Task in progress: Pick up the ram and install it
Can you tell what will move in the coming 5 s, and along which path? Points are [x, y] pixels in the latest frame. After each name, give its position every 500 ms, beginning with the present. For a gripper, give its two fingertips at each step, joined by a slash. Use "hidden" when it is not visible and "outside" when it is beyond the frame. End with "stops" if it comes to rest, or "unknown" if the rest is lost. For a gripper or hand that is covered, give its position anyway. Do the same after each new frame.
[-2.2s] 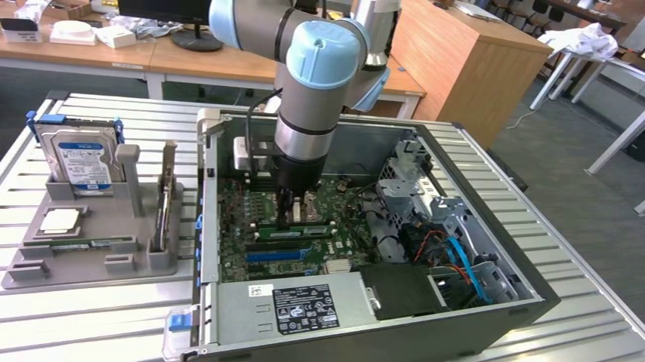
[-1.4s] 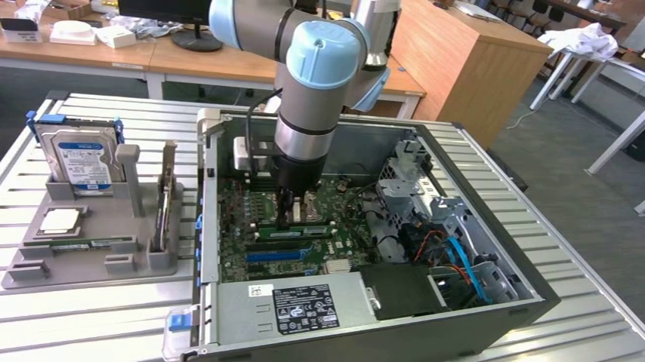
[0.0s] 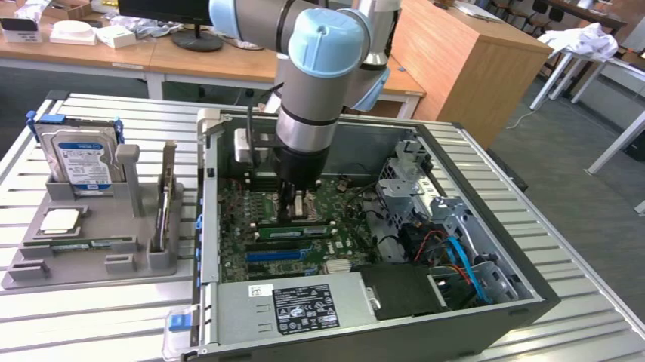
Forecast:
black robot gripper: [284, 224]/[284, 222] [285, 219]/[285, 217] [286, 215]/[286, 213] [287, 210]/[287, 208] [288, 207]/[288, 205] [289, 202]/[289, 200] [290, 197]/[290, 195] [291, 194]/[291, 192] [292, 190]/[292, 188] [293, 186]/[293, 184] [293, 185]/[293, 183]

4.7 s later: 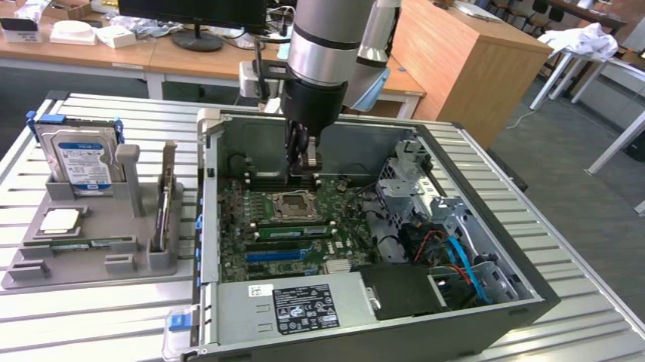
black robot gripper: [293, 185]/[293, 183] [294, 185]/[294, 183] [295, 185]/[295, 183] [301, 186]/[301, 184] [306, 186]/[306, 184] [309, 187]/[309, 185] [313, 187]/[313, 185] stops

